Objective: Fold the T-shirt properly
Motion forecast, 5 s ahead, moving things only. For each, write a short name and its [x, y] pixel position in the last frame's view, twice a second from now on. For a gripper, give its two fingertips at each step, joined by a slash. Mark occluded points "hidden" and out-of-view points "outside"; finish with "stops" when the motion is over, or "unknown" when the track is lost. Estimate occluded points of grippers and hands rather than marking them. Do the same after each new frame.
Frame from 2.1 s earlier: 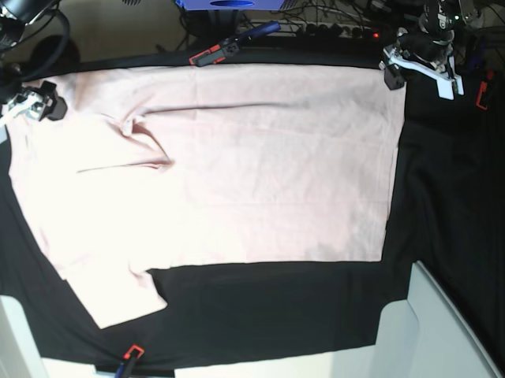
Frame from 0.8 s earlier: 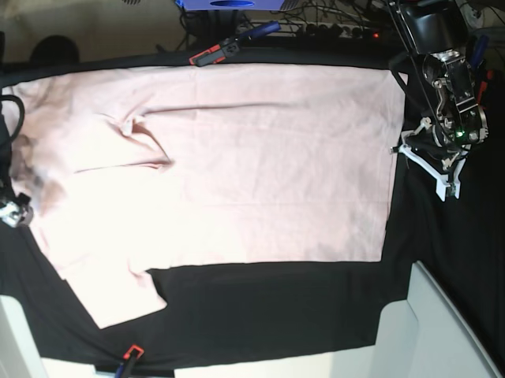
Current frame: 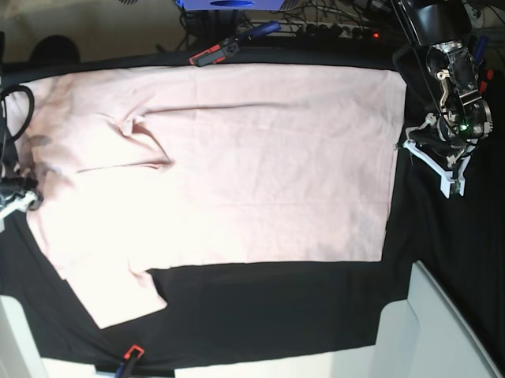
pale pink T-shirt: [199, 172] [199, 172] [199, 172] [199, 172] [199, 171] [198, 171] [196, 172] [196, 171] [194, 165] [193, 163] [193, 158]
robot's left gripper: [433, 153]/[412, 155] [444, 183]/[403, 189] [420, 197]/[382, 207] [391, 204]/[352, 209] [380, 203]/[373, 204] [380, 203]/[379, 203] [383, 214]/[381, 214] [391, 210]/[390, 210] [394, 211]/[392, 211] [393, 191]/[392, 191] [393, 168]/[392, 168]
robot's right gripper: [40, 205]/[29, 199] [36, 202]/[35, 202] [37, 199]/[36, 199] [36, 198]/[35, 198] [36, 199]/[36, 198] [28, 212]/[28, 211] [25, 211]/[25, 211] [23, 213]/[22, 212] [19, 210]/[18, 210] [22, 195]/[21, 195] [17, 184]/[17, 184]

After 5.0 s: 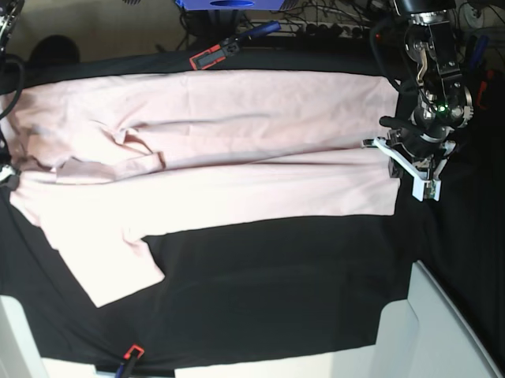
robot's left gripper: [393, 169]/[392, 169] [392, 144]/[391, 144] [408, 134]/[384, 133] [425, 158]/[401, 158] [434, 160]/[411, 160] [434, 160]/[411, 159] [435, 170]/[406, 170] [418, 177]/[386, 182] [406, 185]/[375, 192] [386, 188]/[385, 188] [391, 203]/[390, 204]
robot's right gripper: [17, 185]/[16, 185] [28, 159]/[27, 159] [33, 155]/[18, 152] [28, 208]/outside [52, 221]/[25, 208] [59, 210]/[34, 199] [52, 202]/[51, 202] [52, 202]/[51, 201] [52, 202]/[51, 201] [52, 202]/[51, 201] [50, 213]/[49, 213]

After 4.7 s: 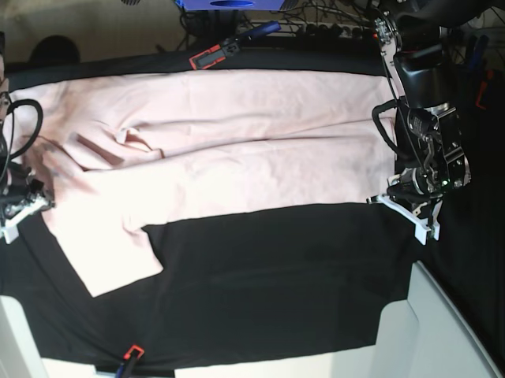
pale pink T-shirt: [192, 153] [192, 153] [192, 153] [192, 153] [195, 154] [197, 156] [199, 160] [201, 166] [203, 174] stops
robot's left gripper: [388, 199]/[388, 199] [399, 200]/[382, 205] [391, 198]/[367, 206] [377, 193]/[375, 194] [391, 212]/[389, 212] [396, 224]/[394, 225] [410, 240]/[408, 240] [411, 241]/[409, 242] [416, 271]/[414, 272] [413, 273]/[411, 274] [414, 258]/[413, 258]
robot's right gripper: [52, 204]/[51, 203] [50, 211]/[49, 211] [52, 200]/[51, 200] [52, 200]/[51, 199] [52, 199]/[51, 199] [49, 214]/[48, 214] [47, 218]/[47, 218] [46, 234]/[45, 233] [29, 261]/[29, 261] [26, 272]/[25, 272] [21, 252]/[21, 252]

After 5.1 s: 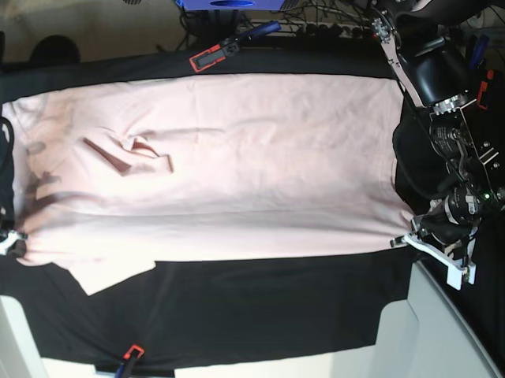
pale pink T-shirt: [200, 173] [199, 177] [196, 174] [193, 164] [193, 156] [193, 151] [193, 147] stops
robot's left gripper: [413, 250]/[411, 250] [413, 252]/[411, 253] [413, 242]/[411, 243] [406, 212]/[404, 212] [390, 195]/[388, 195] [391, 172]/[389, 173] [395, 158]/[393, 158] [408, 157]/[387, 158] [423, 184]/[401, 184] [471, 152]/[451, 157] [470, 151]/[450, 155]
robot's right gripper: [22, 250]/[21, 250] [30, 269]/[29, 268] [32, 271]/[31, 271] [34, 252]/[33, 252] [37, 222]/[36, 222] [31, 201]/[30, 201] [32, 191]/[31, 191] [31, 183]/[5, 170] [39, 246]/[9, 240] [67, 240]/[34, 227] [85, 229]/[51, 219]

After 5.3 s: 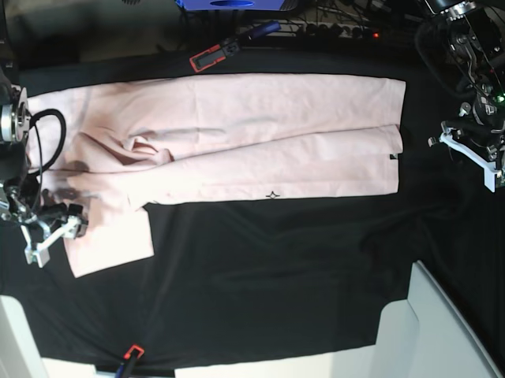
pale pink T-shirt: [193, 146] [194, 146] [195, 145] [198, 143] [202, 140] stops
robot's left gripper: [471, 151]/[450, 155] [470, 151]/[450, 155] [470, 151]/[450, 155] [458, 155]/[437, 157] [452, 158]/[431, 160] [437, 163]/[415, 163] [435, 162]/[414, 163] [435, 161]/[414, 161] [430, 150]/[399, 152] [428, 128]/[400, 130] [424, 118]/[390, 123]
robot's right gripper: [86, 227]/[66, 222] [79, 225]/[78, 225] [86, 222]/[85, 222] [70, 211]/[68, 211] [80, 164]/[79, 164] [84, 132]/[83, 133] [112, 107]/[93, 111] [99, 101]/[60, 106] [61, 108]/[22, 109] [70, 110]/[30, 112] [73, 110]/[34, 112]

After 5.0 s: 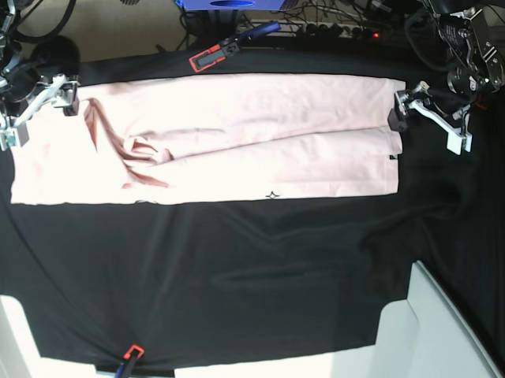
robot's left gripper: [424, 118]/[390, 123] [427, 120]/[393, 125] [484, 145]/[447, 150] [485, 140]/[447, 146] [484, 131]/[447, 136] [484, 133]/[447, 138] [484, 133]/[446, 138] [452, 131]/[417, 135] stops

